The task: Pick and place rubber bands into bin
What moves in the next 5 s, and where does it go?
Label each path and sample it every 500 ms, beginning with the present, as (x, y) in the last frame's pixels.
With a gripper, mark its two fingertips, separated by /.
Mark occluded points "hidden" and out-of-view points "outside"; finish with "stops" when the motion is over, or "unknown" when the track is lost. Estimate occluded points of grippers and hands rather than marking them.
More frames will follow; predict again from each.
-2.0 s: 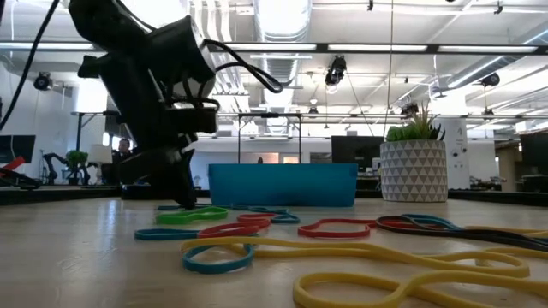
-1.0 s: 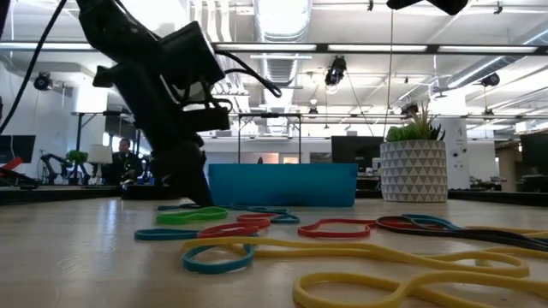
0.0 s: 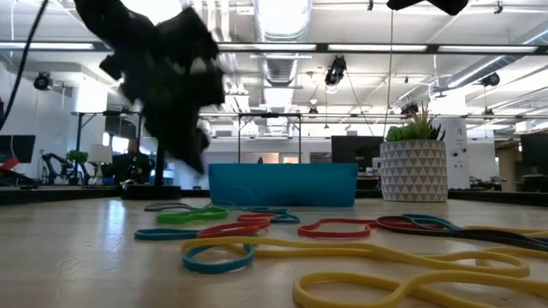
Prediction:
blue rubber band: (200, 202) (201, 209) (201, 209) (202, 208) (202, 206) (203, 207) (204, 209) (211, 194) (240, 134) (260, 125) (264, 142)
robot's left gripper: (201, 180)/(201, 180) (219, 157)/(219, 157) (216, 191)/(213, 191) (205, 213)/(201, 215) (185, 250)/(181, 247) (189, 243)/(186, 242) (181, 251)/(180, 251) (203, 202)/(203, 202) (247, 100)/(247, 100) (269, 80)/(269, 80) (273, 107)/(273, 107)
robot's right gripper: (388, 1)/(389, 9) (387, 1)/(387, 10) (388, 9)/(389, 17) (389, 13)/(389, 20) (388, 14)/(389, 22) (388, 15)/(389, 22) (388, 16)/(389, 22) (388, 15)/(389, 22) (388, 16)/(388, 22) stops

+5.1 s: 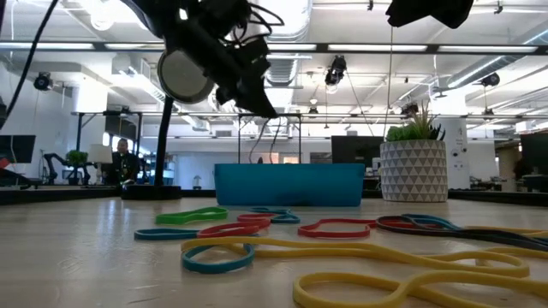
green rubber band: (193, 216) (193, 216) (193, 216) (193, 216) (193, 216) (194, 215) (195, 214) (201, 202) (219, 176) (243, 148) (255, 138)
robot's left gripper: (273, 115)/(273, 115) (274, 123)/(274, 123) (273, 122)/(277, 121) (221, 122)/(212, 111) (218, 164)/(206, 157) (211, 192)/(199, 188) (217, 217)/(208, 216) (216, 224)/(216, 224) (265, 103)/(265, 103) (260, 107)/(260, 107) (263, 132)/(263, 132)
robot's right gripper: (389, 20)/(389, 26) (389, 20)/(389, 25) (389, 20)/(389, 25) (397, 61)/(398, 66) (396, 73)/(396, 77) (398, 80)/(398, 84) (396, 82)/(396, 87) (395, 82)/(396, 86) (397, 87)/(397, 91) stops

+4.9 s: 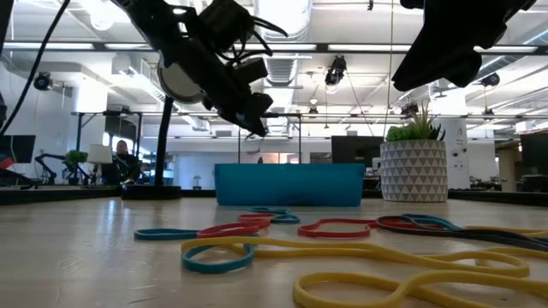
black rubber band: (468, 233) (468, 233) (468, 233) (468, 233) (468, 233) (468, 233) (468, 233) (468, 233) (468, 233) (468, 233) (462, 216)
robot's left gripper: (262, 132)/(262, 132) (263, 130)/(266, 132) (266, 123)/(270, 125) (274, 123)/(278, 123) (281, 114)/(281, 114) (233, 117)/(232, 116) (192, 138)/(192, 137) (184, 147)/(183, 146) (189, 146)/(189, 145) stops
robot's right gripper: (394, 86)/(395, 90) (393, 93)/(393, 97) (392, 94)/(393, 98) (389, 93)/(390, 97) (386, 88)/(387, 92) (377, 56)/(377, 63) (409, 140)/(407, 146) (398, 185)/(395, 192) (390, 215)/(390, 217) (394, 226)/(394, 226) (382, 191)/(382, 191)

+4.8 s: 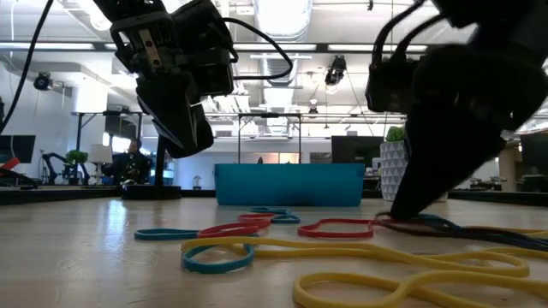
black rubber band: (467, 231) (452, 186) (330, 75) (321, 92) (313, 111) (314, 133) (314, 146) hidden hidden hidden hidden
robot's left gripper: (190, 145)/(190, 144) (190, 145)/(190, 144) (191, 144)/(191, 144) (193, 140)/(192, 140) (197, 141)/(196, 140) (210, 139)/(210, 139) (232, 128)/(232, 128) (236, 132)/(236, 131) (258, 120)/(258, 119) (257, 165)/(256, 165) (260, 140)/(259, 139)
robot's right gripper: (393, 221)/(393, 221) (369, 131)/(369, 131) (319, 43)/(319, 43) (287, 21)/(287, 21) (300, 80)/(300, 80) (314, 114)/(314, 114) (312, 122)/(314, 123) (313, 121)/(318, 128) (365, 108)/(363, 123) (392, 88)/(388, 102) (412, 174)/(409, 184)

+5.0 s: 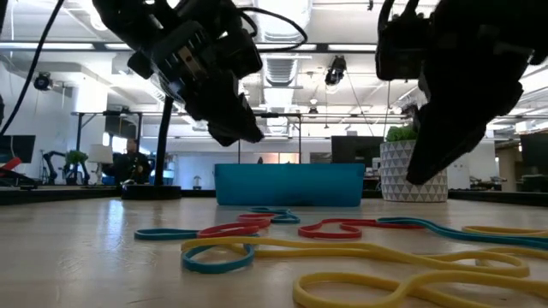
blue rubber band: (467, 234) (467, 234) (462, 233) (456, 232) (430, 210) (385, 157) (358, 126) (338, 133) (319, 145) hidden hidden
robot's left gripper: (260, 140)/(259, 139) (260, 126)/(260, 126) (259, 127)/(259, 127) (256, 131)/(256, 131) (256, 130)/(256, 129) (257, 129)/(256, 129) (256, 126)/(256, 126) (255, 127)/(255, 126) (235, 144)/(235, 143) (235, 147)/(235, 146) (236, 156)/(236, 155)
robot's right gripper: (412, 174)/(409, 184) (431, 209)/(436, 219) (413, 259)/(420, 254) (436, 264)/(439, 256) (426, 211)/(426, 211) (368, 85)/(368, 85) (353, 100)/(353, 100) (336, 110)/(336, 110) (323, 128)/(323, 128) (319, 143)/(320, 144) (313, 127)/(318, 136)

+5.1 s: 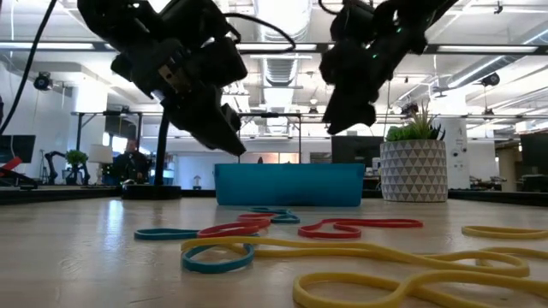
red rubber band: (237, 225) (237, 225) (237, 225) (237, 225) (241, 225) (244, 225) (243, 225) (246, 226) (249, 226) (225, 225) (213, 226)
robot's left gripper: (241, 152)/(241, 151) (256, 156)/(255, 156) (283, 169)/(281, 170) (296, 177)/(279, 185) (299, 203)/(279, 213) (295, 210)/(278, 215) (272, 208)/(253, 211) (265, 220)/(246, 221) (253, 225)/(228, 223) (213, 254)/(176, 254) (192, 282)/(149, 288)
robot's right gripper: (322, 124)/(326, 134) (372, 58)/(374, 78) (429, 8)/(432, 39) (454, 20)/(459, 53) (450, 21)/(456, 56) (449, 16)/(454, 53) (449, 19)/(454, 54) (444, 20)/(449, 54) (444, 21)/(449, 55) (445, 22)/(449, 56) (449, 22)/(451, 56)

